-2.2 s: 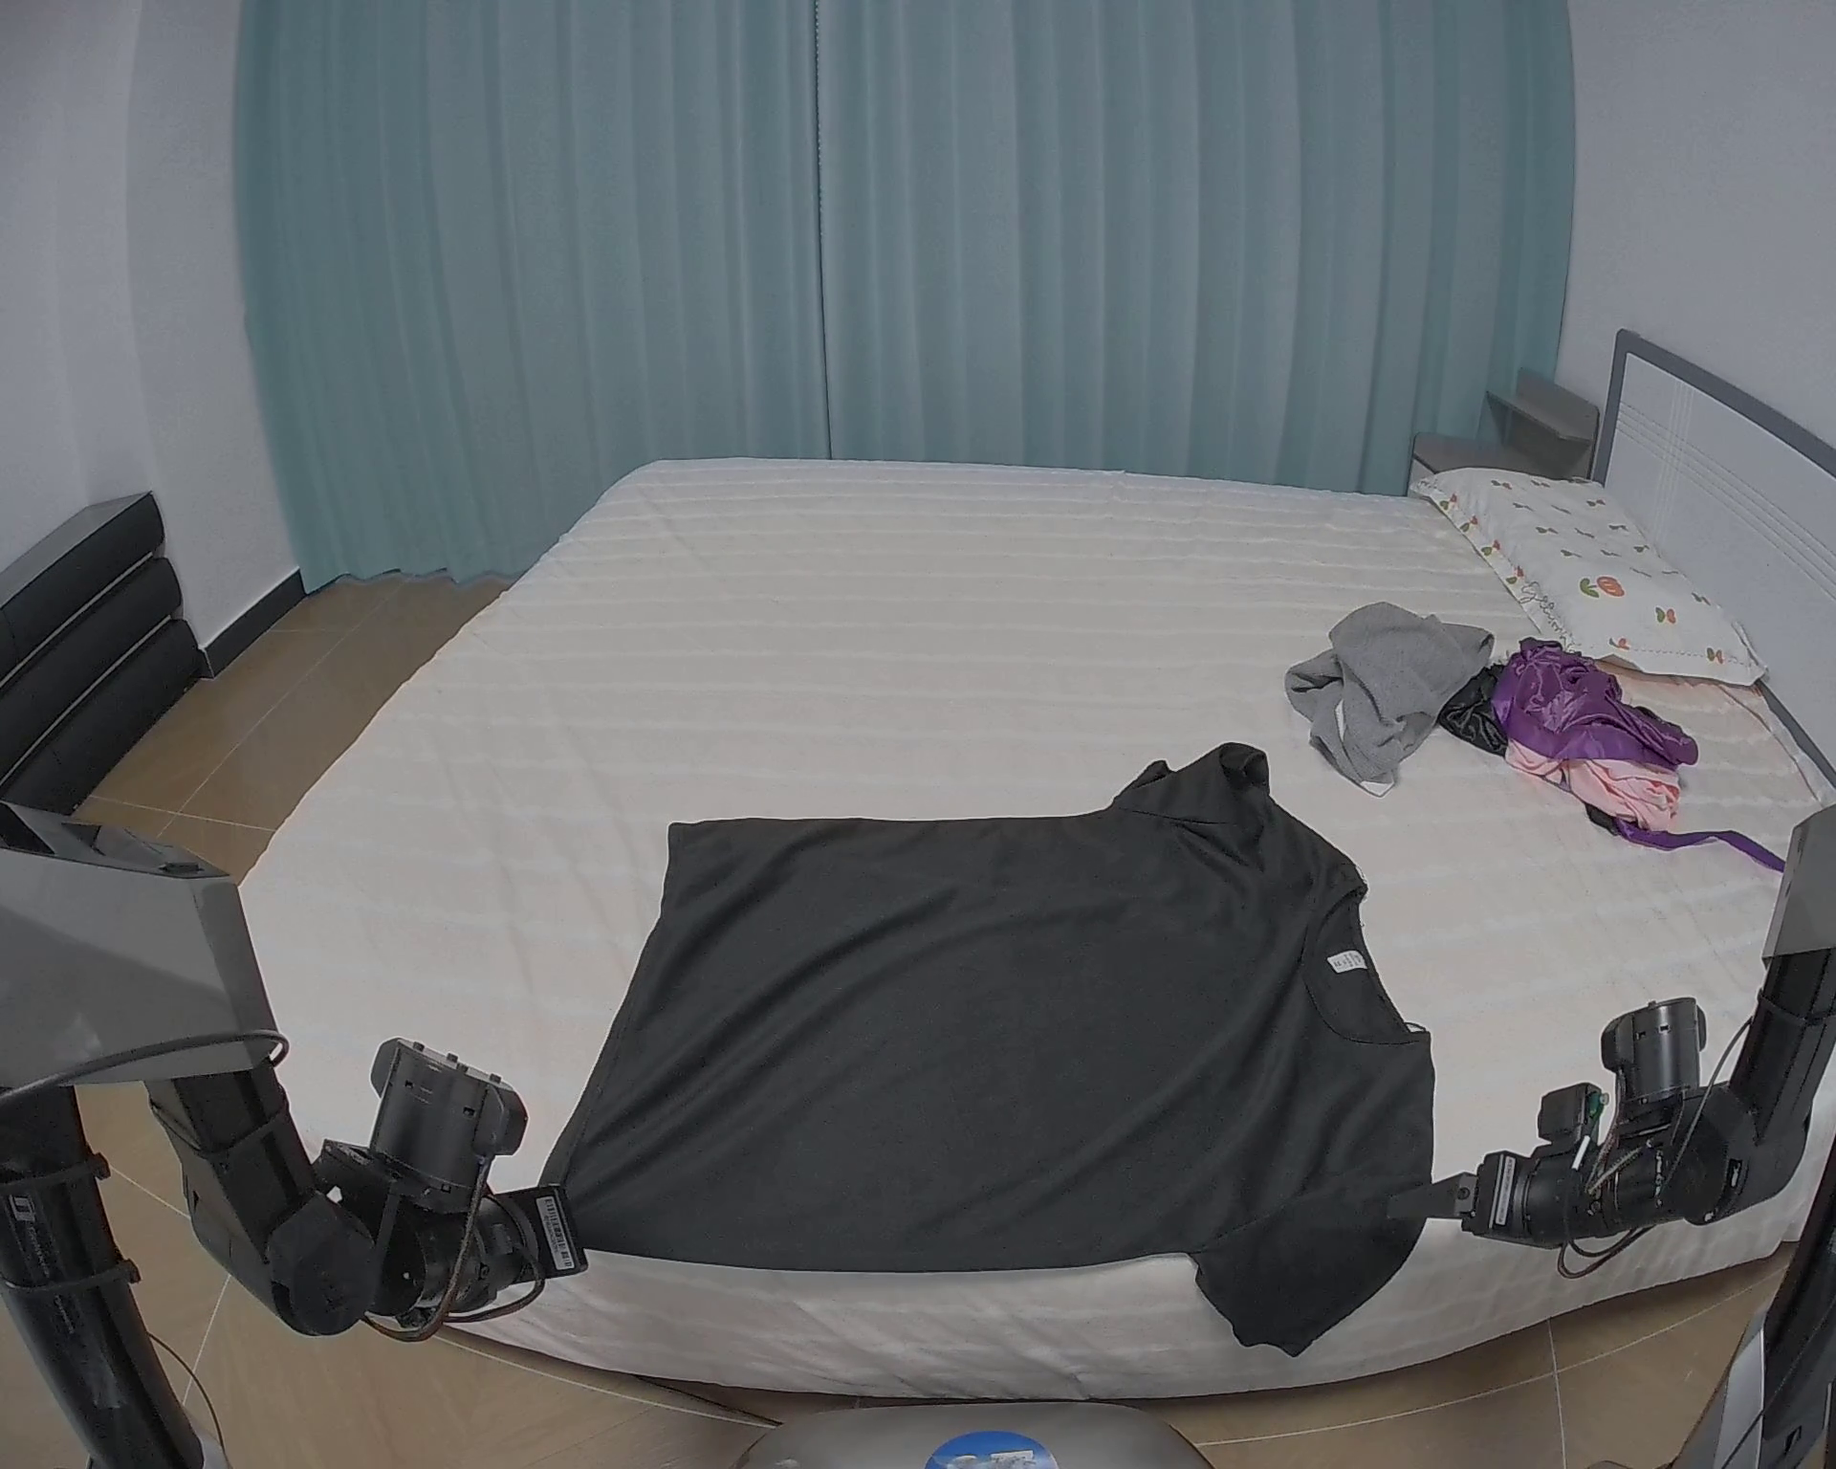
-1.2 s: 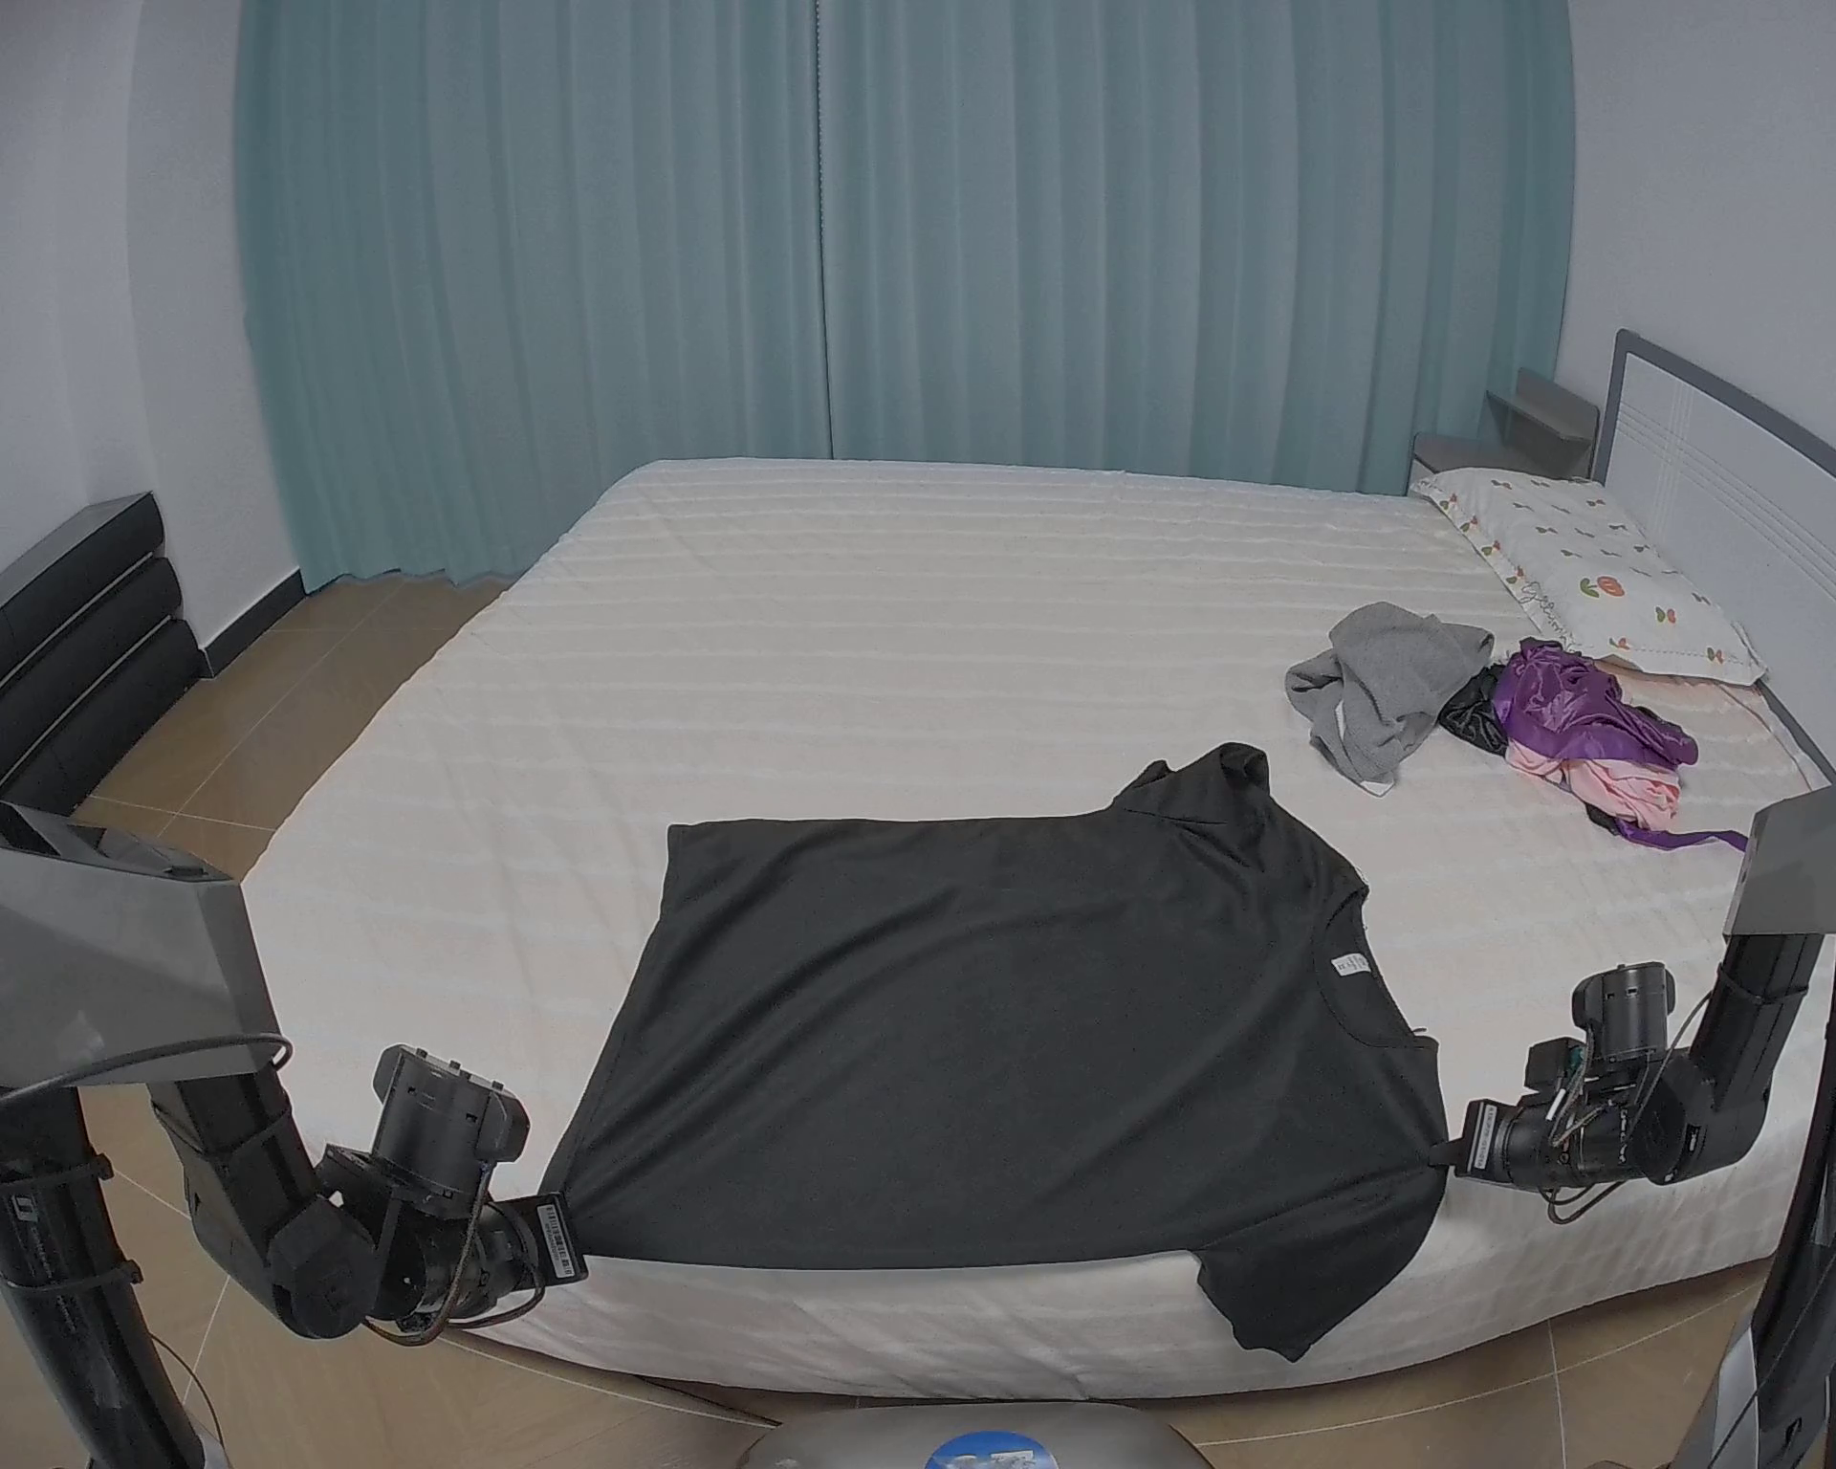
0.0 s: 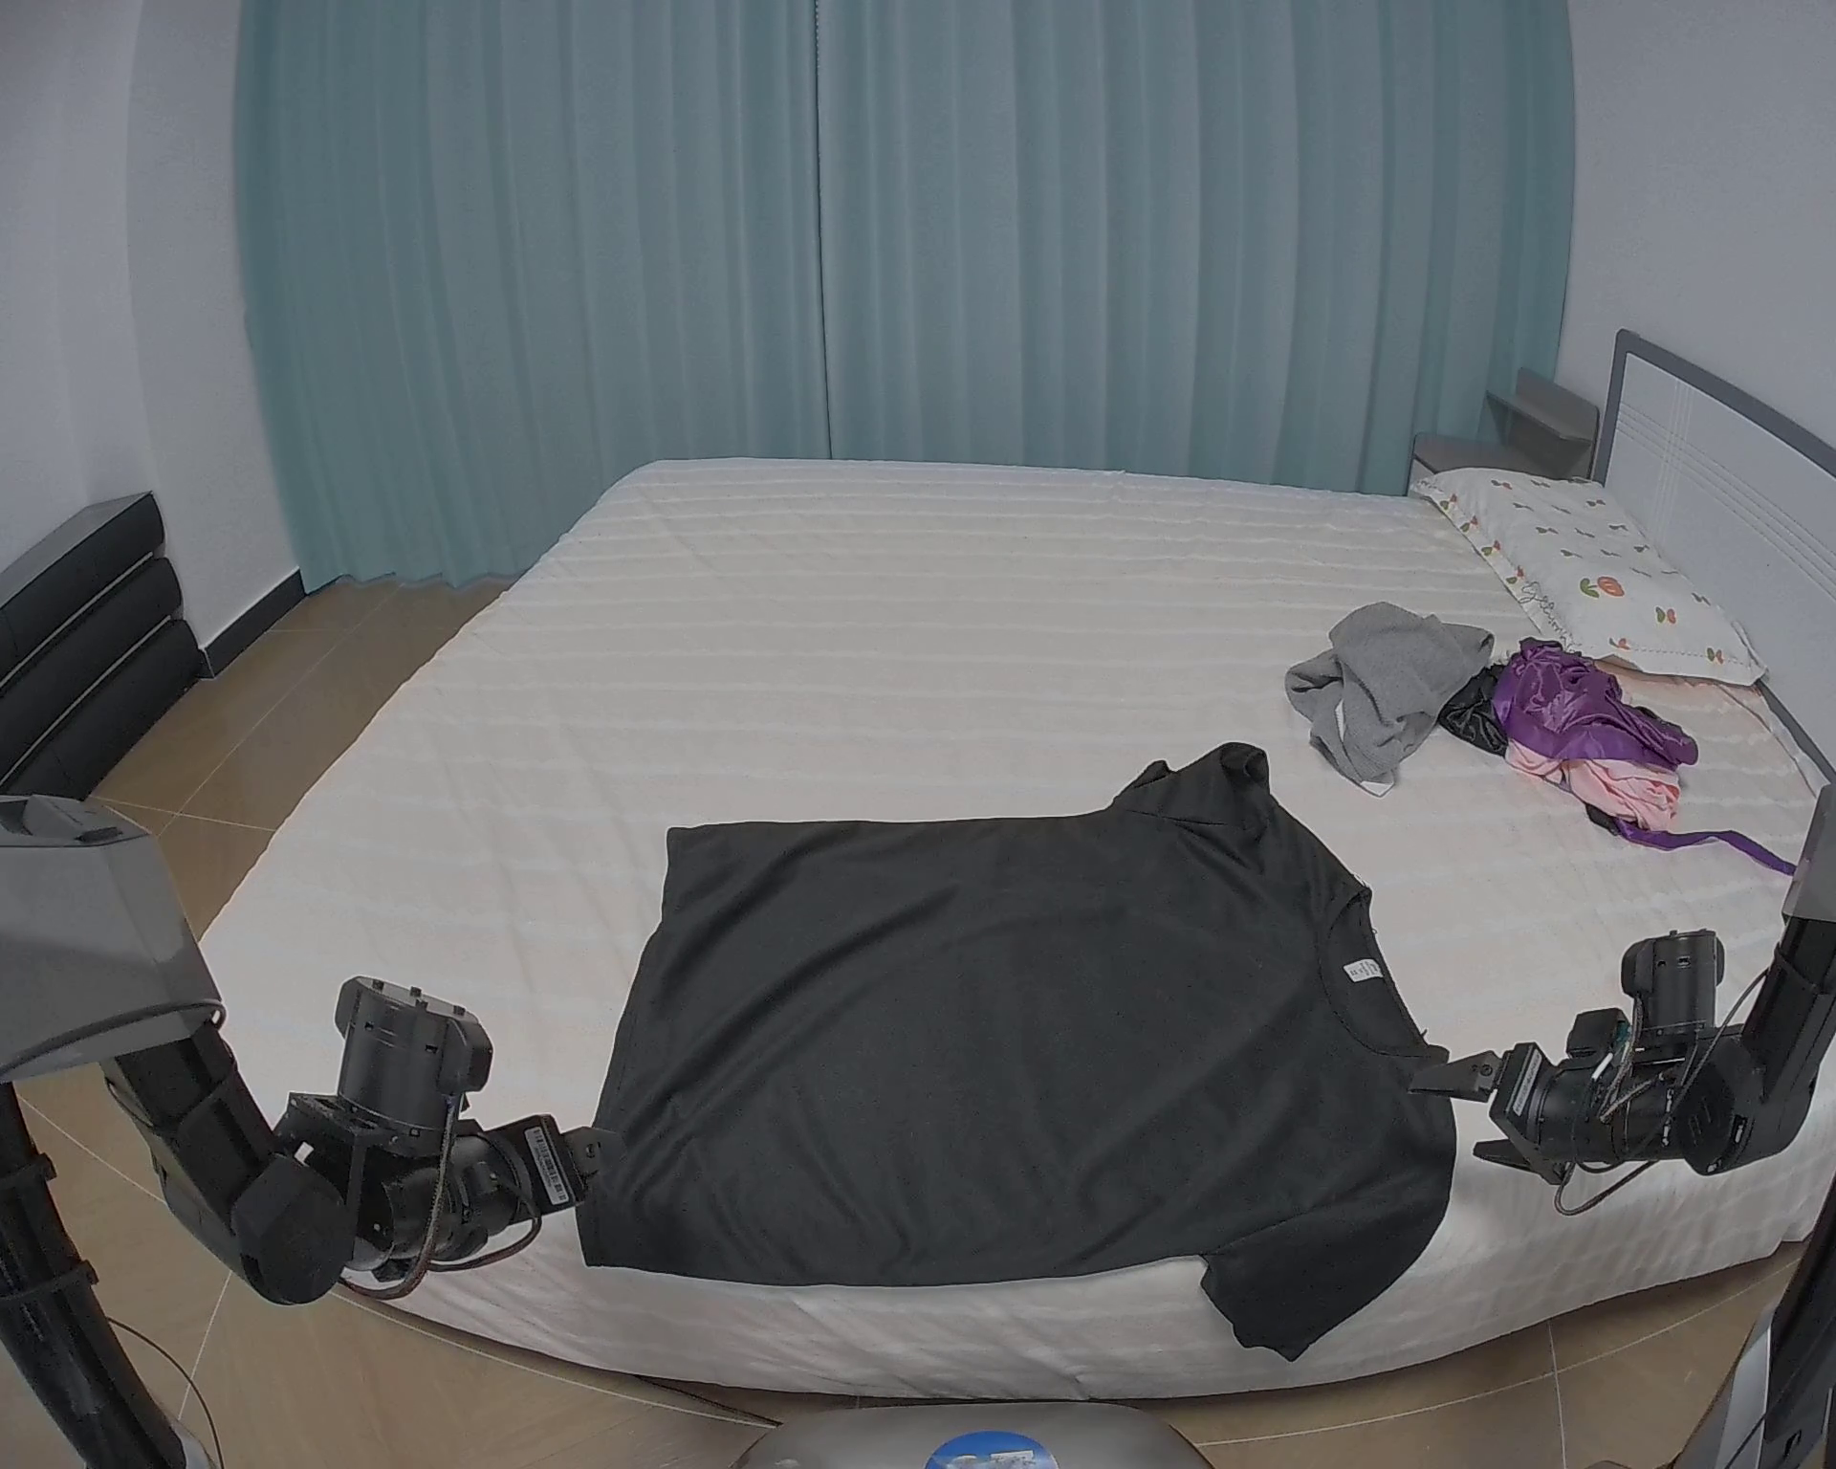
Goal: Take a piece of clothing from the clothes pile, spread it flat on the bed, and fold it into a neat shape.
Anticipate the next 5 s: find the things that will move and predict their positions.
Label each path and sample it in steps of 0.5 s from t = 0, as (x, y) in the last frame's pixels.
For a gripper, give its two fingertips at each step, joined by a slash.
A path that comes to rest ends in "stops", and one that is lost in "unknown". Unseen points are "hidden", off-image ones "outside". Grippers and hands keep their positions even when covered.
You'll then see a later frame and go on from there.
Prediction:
black T-shirt: (1050, 1053) (1050, 1076) (1050, 1099) (1051, 1121) (1052, 1148) (1050, 1171) (1050, 1171) (1050, 1171) (1046, 1169) (1039, 1161) (1036, 1156)
robot's left gripper: (490, 1187)/(614, 1150) (493, 1158)/(612, 1109) (518, 1131)/(624, 1059) (535, 1137)/(635, 1060) (540, 1139)/(638, 1062) (556, 1079)/(649, 997) (604, 920)/(686, 841) (631, 927)/(709, 858) (661, 913)/(672, 903) (643, 849)/(648, 845) (635, 819)/(640, 815)
robot's right gripper: (1416, 1087)/(1478, 1149) (1419, 1076)/(1479, 1140) (1413, 1082)/(1474, 1145) (1407, 1086)/(1469, 1148) (1406, 1087)/(1468, 1149) (1402, 1089)/(1465, 1151) (1397, 1093)/(1460, 1154) (1393, 1098)/(1456, 1158) (1381, 1064)/(1443, 1126) (1359, 910)/(1426, 972) (1293, 850)/(1369, 897)

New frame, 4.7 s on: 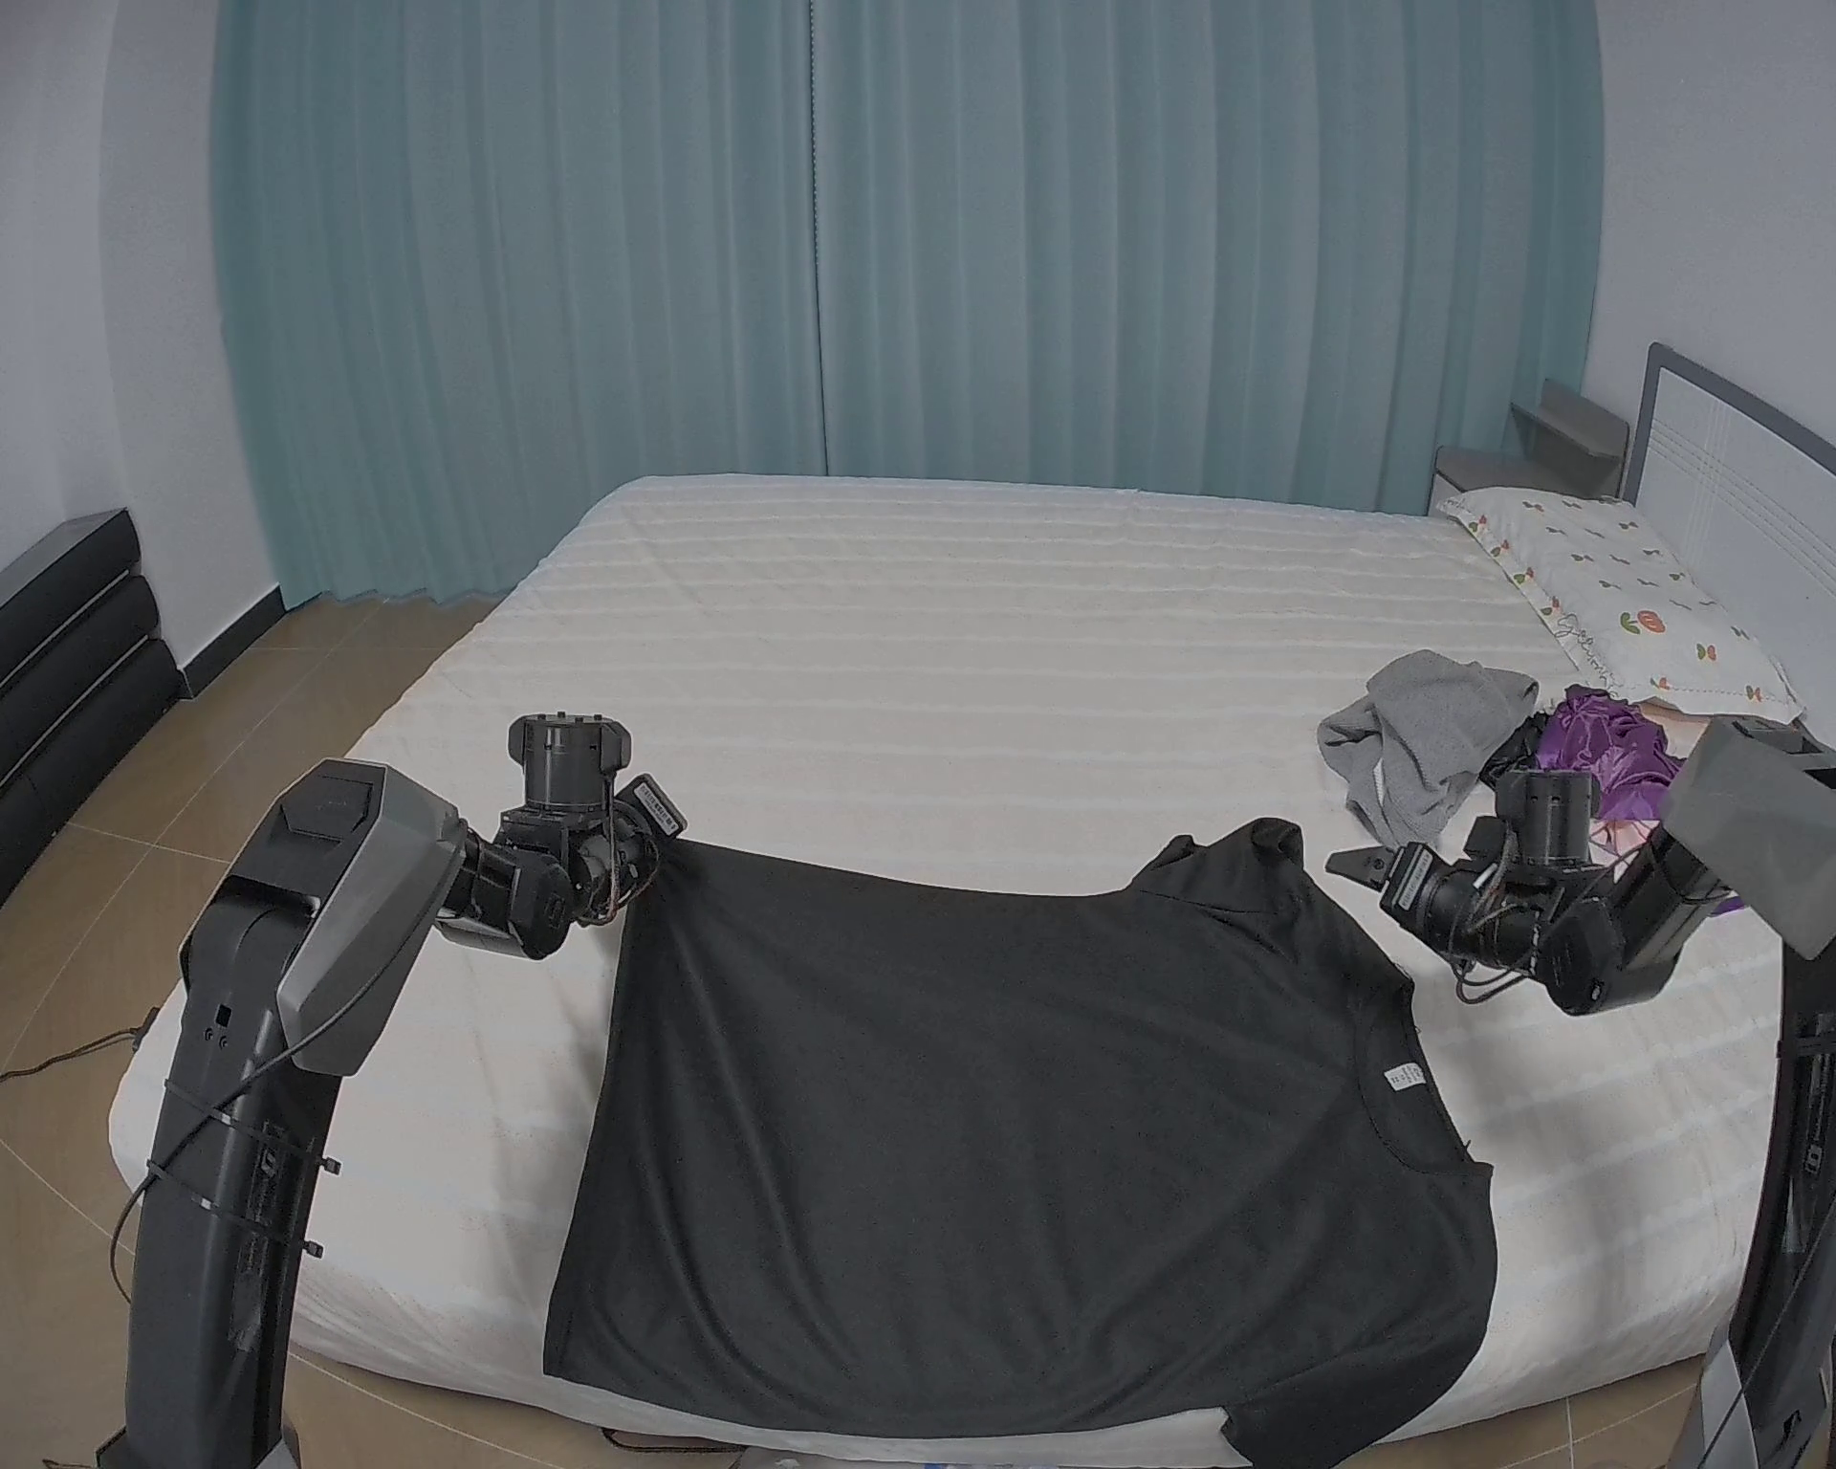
black T-shirt: (1036, 1156) (1036, 1156) (1032, 1141) (1022, 1104) (1015, 1072) (1018, 1081) stops
robot's left gripper: (638, 829)/(644, 825) (636, 818)/(642, 814) (646, 822)/(651, 818) (605, 777)/(610, 772) (594, 785)/(600, 780) (606, 809)/(610, 804) (621, 843)/(626, 839) (584, 876)/(659, 810) (539, 880)/(617, 806) (497, 1012)/(581, 930) (507, 1129)/(588, 1039)
robot's right gripper: (1331, 867)/(1402, 924) (1271, 863)/(1347, 906) (1301, 896)/(1306, 898) (1331, 833)/(1336, 836) (1344, 747)/(1348, 751) (1334, 771)/(1338, 774) (1313, 825)/(1317, 828) (1289, 799)/(1359, 852) (1342, 834)/(1410, 898) (1392, 937)/(1457, 1013) (1400, 1046)/(1457, 1127)

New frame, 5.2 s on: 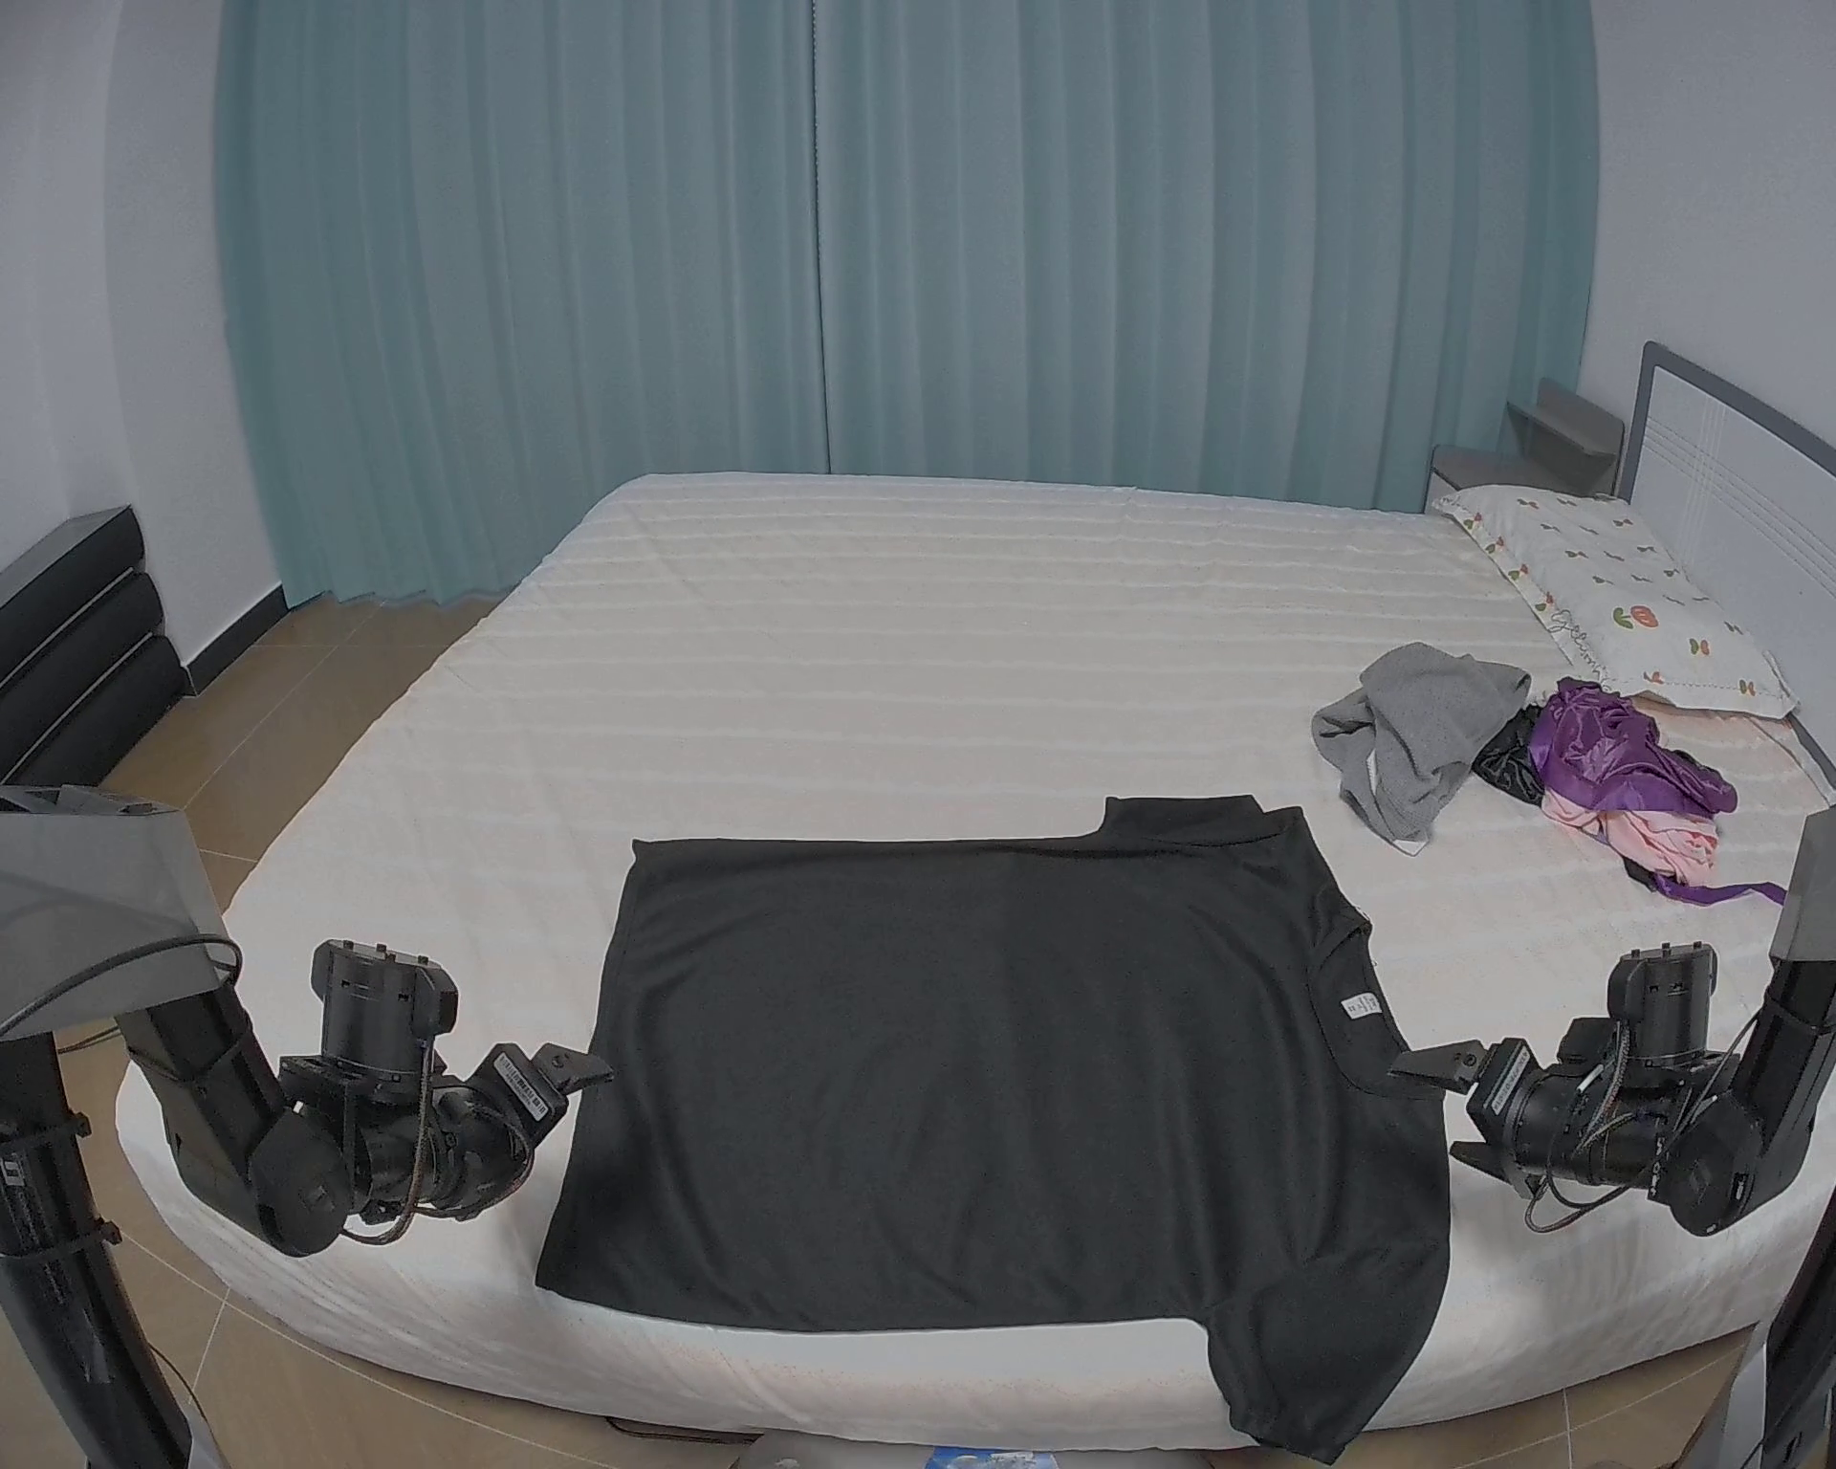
black T-shirt: (1018, 1087) (1015, 1056) (1010, 1031) (997, 1035) (987, 1039) (987, 1039) (987, 1039) (984, 1037) (980, 1035) stops
robot's left gripper: (521, 1164)/(601, 1073) (525, 1174)/(604, 1082) (544, 1176)/(621, 1080) (507, 1203)/(598, 1132) (495, 1236)/(596, 1187) (505, 1219)/(613, 1181) (547, 1205)/(562, 1200) (521, 1205)/(527, 1203) (498, 1202)/(503, 1199) stops
robot's right gripper: (1397, 1068)/(1455, 1147) (1397, 1068)/(1453, 1146) (1392, 1079)/(1449, 1156) (1391, 1083)/(1447, 1159) (1389, 1085)/(1445, 1161) (1387, 1089)/(1444, 1165) (1378, 1100)/(1437, 1175) (1375, 1123)/(1443, 1184) (1339, 1131)/(1414, 1183) (1370, 1140)/(1374, 1143) (1366, 1070)/(1370, 1073)

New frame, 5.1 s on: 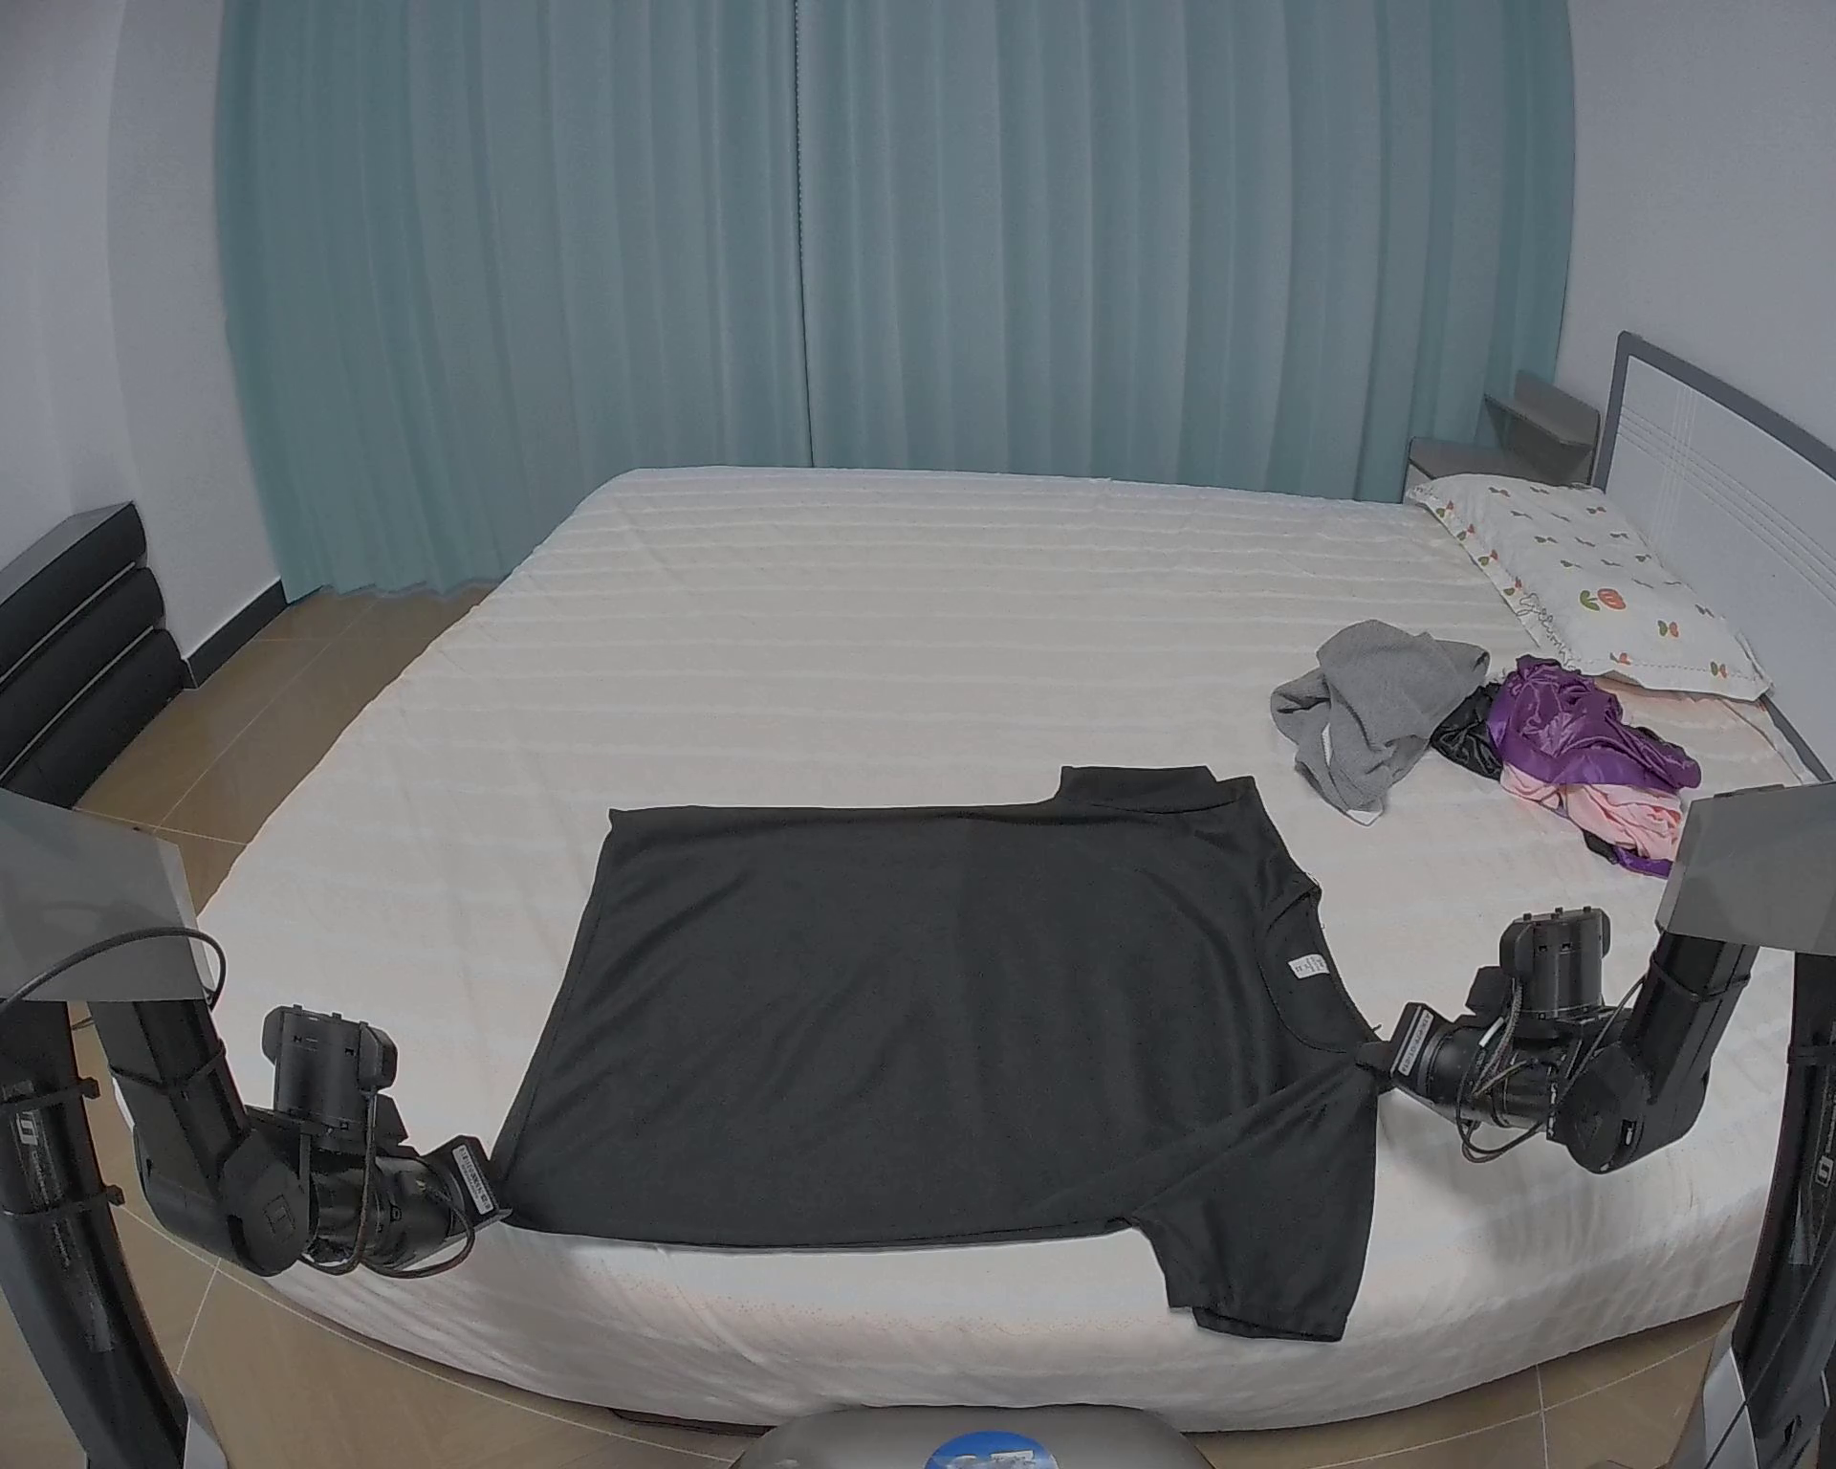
black T-shirt: (970, 1027) (970, 1027) (970, 1027) (970, 1027) (970, 1027) (970, 1027) (972, 1029) (975, 1037) (975, 1055) (978, 1079) (978, 1105)
robot's left gripper: (499, 1208)/(504, 1204) (500, 1208)/(506, 1205) (500, 1209)/(506, 1206) (500, 1211)/(506, 1208) (500, 1210)/(506, 1208) (499, 1210)/(505, 1207) (491, 1204)/(497, 1201) (482, 1208)/(488, 1205) (467, 1229)/(473, 1227) (456, 1266)/(463, 1265) (442, 1287)/(449, 1287)
robot's right gripper: (1364, 1057)/(1368, 1060) (1330, 1034)/(1402, 1075) (1328, 1138)/(1408, 1164) (1297, 1188)/(1380, 1205) (1293, 1176)/(1360, 1191) (1338, 1190)/(1343, 1191) (1392, 1196)/(1396, 1198) (1406, 1238)/(1411, 1239) (1429, 1262)/(1433, 1263) (1444, 1282)/(1449, 1282) (1462, 1303)/(1466, 1303)

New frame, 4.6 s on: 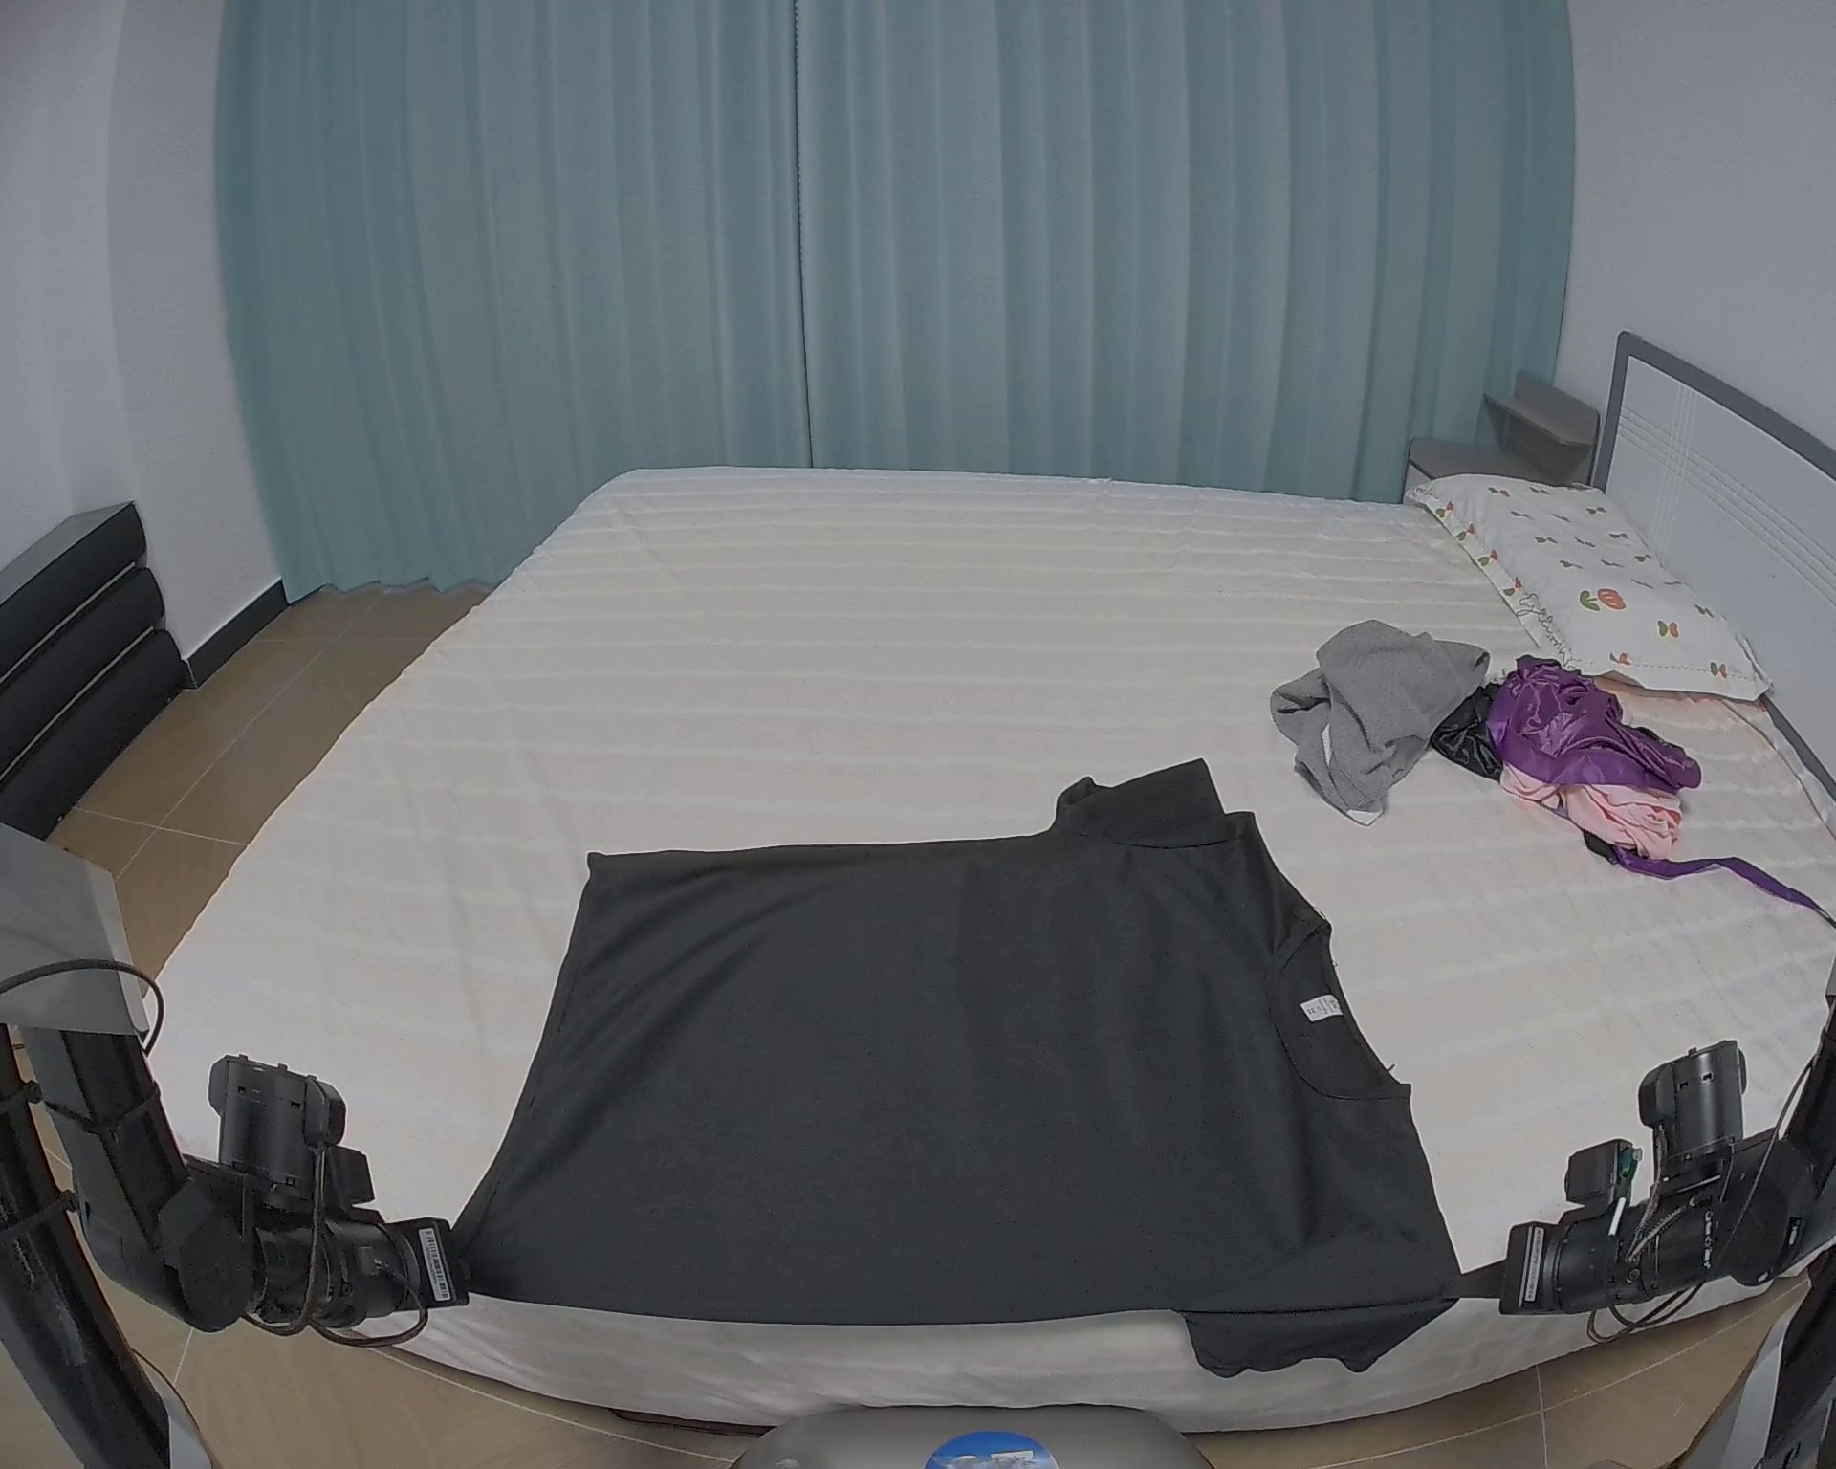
black T-shirt: (978, 1085) (978, 1110) (978, 1129) (978, 1121) (978, 1096) (978, 1072) (977, 1060) stops
robot's left gripper: (454, 1272)/(461, 1271) (439, 1293)/(447, 1293) (434, 1310)/(441, 1310) (422, 1267)/(429, 1267) (440, 1139)/(447, 1137) (439, 1134)/(446, 1133) (423, 1170)/(430, 1169) (438, 1100)/(445, 1099) (470, 1064)/(477, 1063) (500, 1055)/(506, 1053) (501, 1074)/(560, 1046)
robot's right gripper: (1449, 1288)/(1453, 1289) (1464, 1300)/(1469, 1300) (1473, 1321)/(1478, 1321) (1485, 1264)/(1490, 1263) (1483, 1157)/(1488, 1158) (1486, 1192)/(1491, 1192) (1490, 1212)/(1495, 1211) (1476, 1137)/(1481, 1138) (1433, 1085)/(1437, 1086) (1391, 1065)/(1396, 1066) (1351, 1076)/(1369, 1081)

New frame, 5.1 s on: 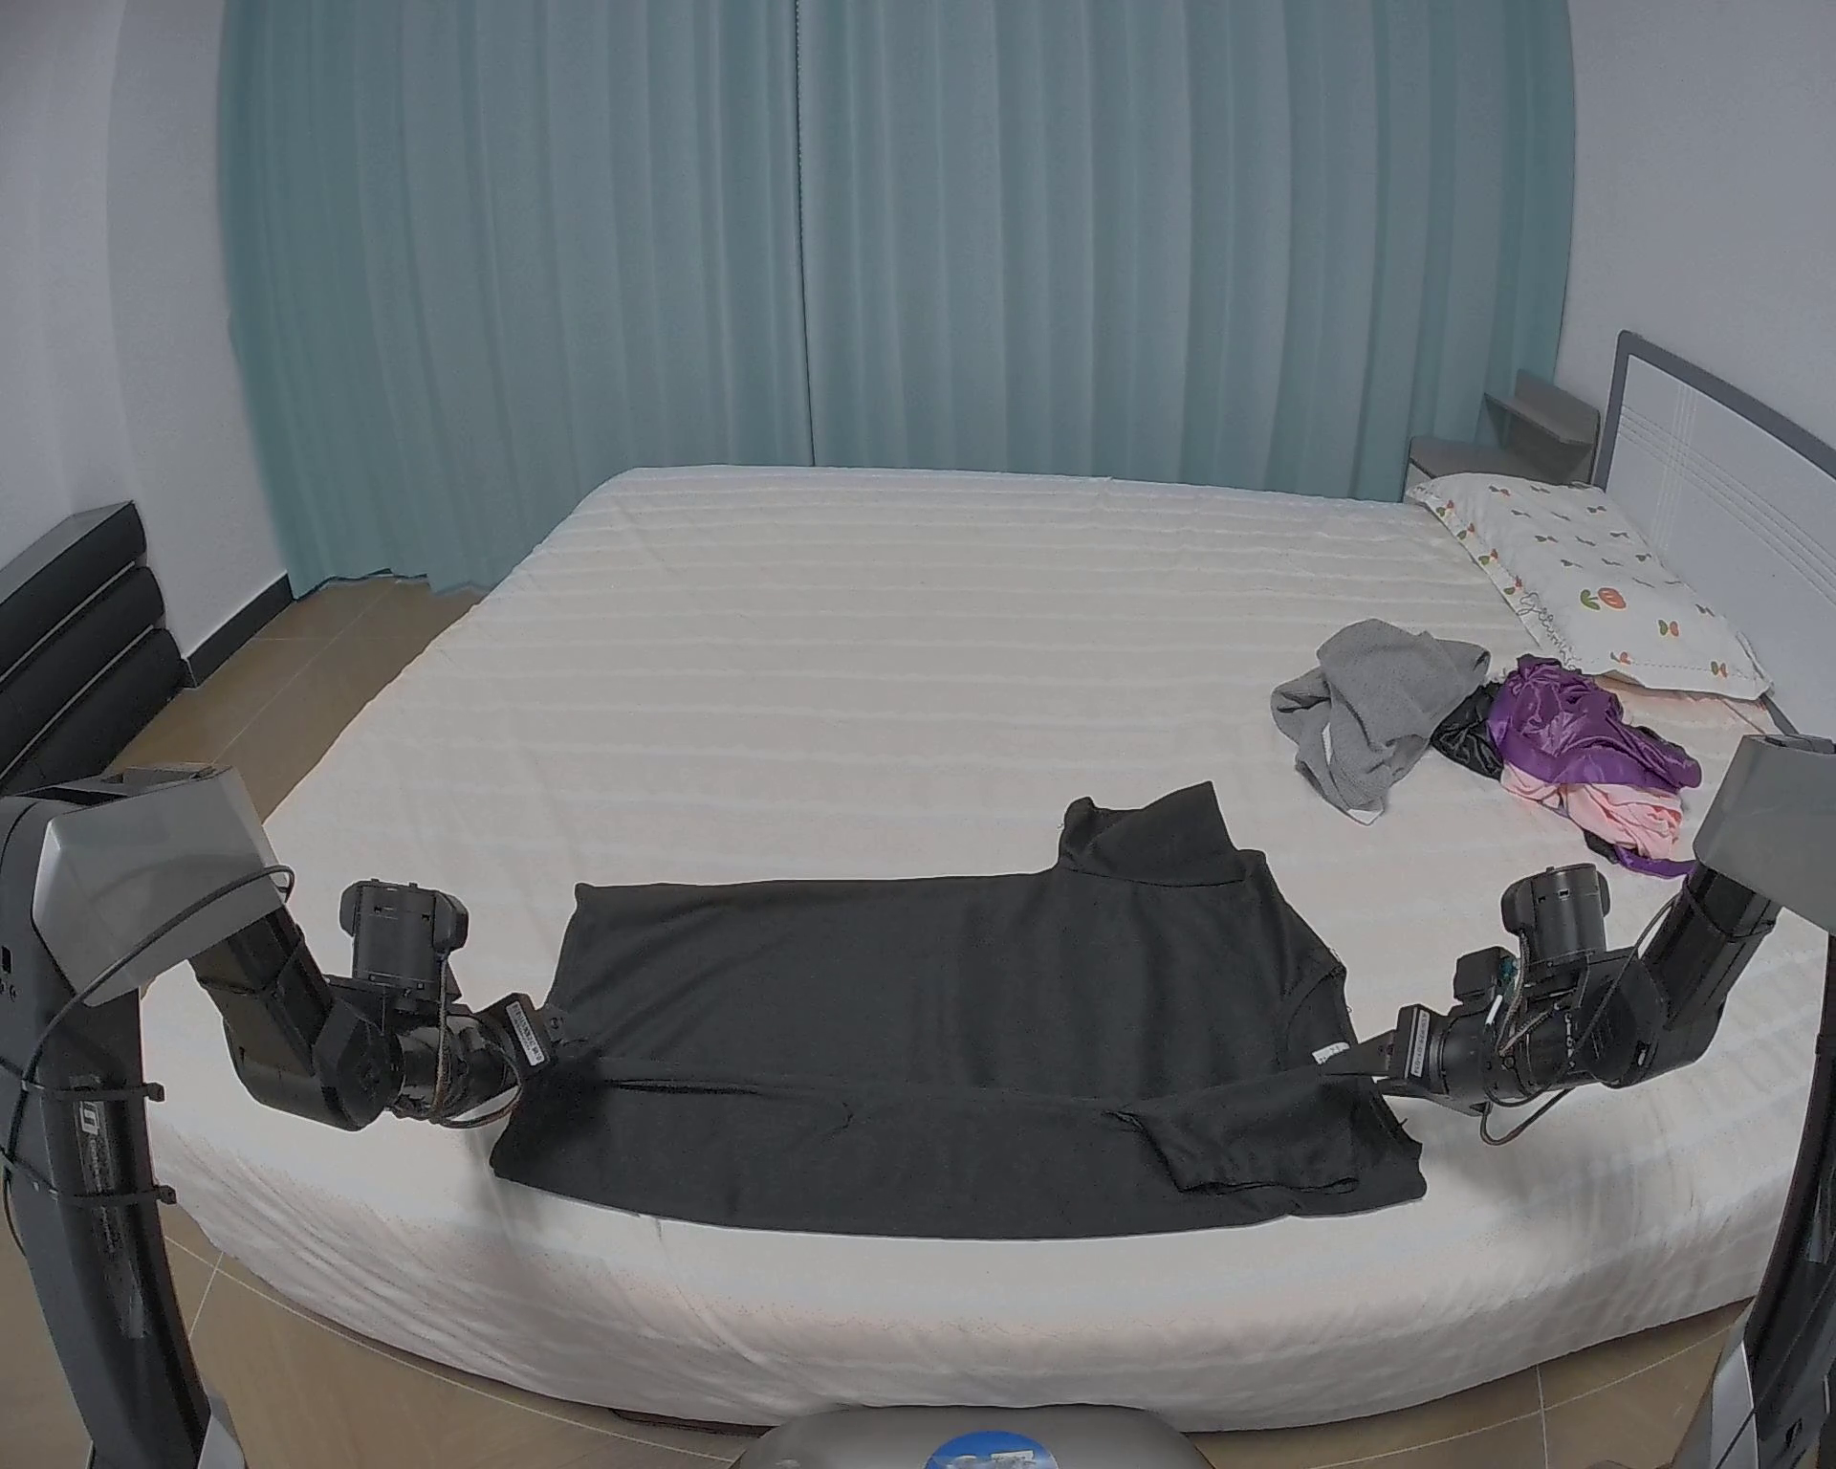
black T-shirt: (970, 1056) (970, 1056) (967, 1053) (954, 1082) (944, 1105) (944, 1107) (944, 1107) (944, 1107) (967, 1110) stops
robot's left gripper: (490, 1080)/(577, 1035) (468, 1081)/(557, 1017) (470, 1075)/(552, 999) (472, 1051)/(546, 963) (470, 1042)/(543, 954) (473, 1044)/(546, 957) (476, 1051)/(548, 965) (472, 1044)/(542, 955) (465, 1046)/(533, 956) (489, 994)/(558, 904) (532, 918)/(603, 842)
robot's right gripper: (1331, 1068)/(1381, 1087) (1338, 1010)/(1403, 1071) (1335, 1038)/(1383, 1118) (1332, 1052)/(1379, 1132) stops

